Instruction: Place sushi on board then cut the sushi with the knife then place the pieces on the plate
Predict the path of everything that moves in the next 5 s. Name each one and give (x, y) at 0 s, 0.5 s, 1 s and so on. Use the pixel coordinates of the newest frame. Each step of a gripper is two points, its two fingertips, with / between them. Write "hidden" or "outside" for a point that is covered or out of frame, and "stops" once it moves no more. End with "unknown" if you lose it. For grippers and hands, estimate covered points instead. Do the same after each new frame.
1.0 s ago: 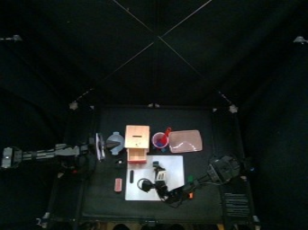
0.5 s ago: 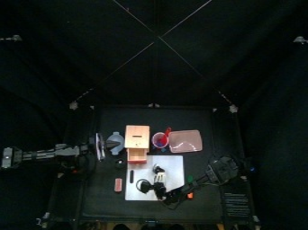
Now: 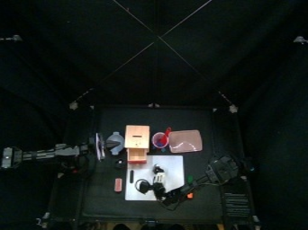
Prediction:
dark green toy sushi roll: (156, 172) (158, 166) (160, 165) (160, 165) (159, 166) (157, 168) (157, 169) (157, 172) (156, 177) (156, 180) (156, 180)
robot's right gripper: (155, 177)/(156, 168) (154, 171)/(158, 160) (157, 170)/(162, 159) (158, 171)/(162, 161) (156, 168)/(159, 159) (156, 170)/(156, 162) (156, 174)/(156, 166) (156, 178)/(157, 169) (154, 186)/(156, 176) (153, 191)/(155, 180) (160, 180)/(163, 169)

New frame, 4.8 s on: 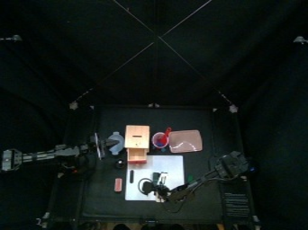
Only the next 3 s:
robot's left gripper: (117, 142)/(117, 142) (116, 140)/(116, 140) (116, 137)/(116, 137) (115, 135)/(115, 135) stops
robot's right gripper: (155, 187)/(157, 175) (165, 170)/(169, 158) (170, 160)/(174, 150) (177, 148)/(182, 137) (177, 138)/(181, 128) (173, 135)/(177, 127) (168, 133)/(172, 126)

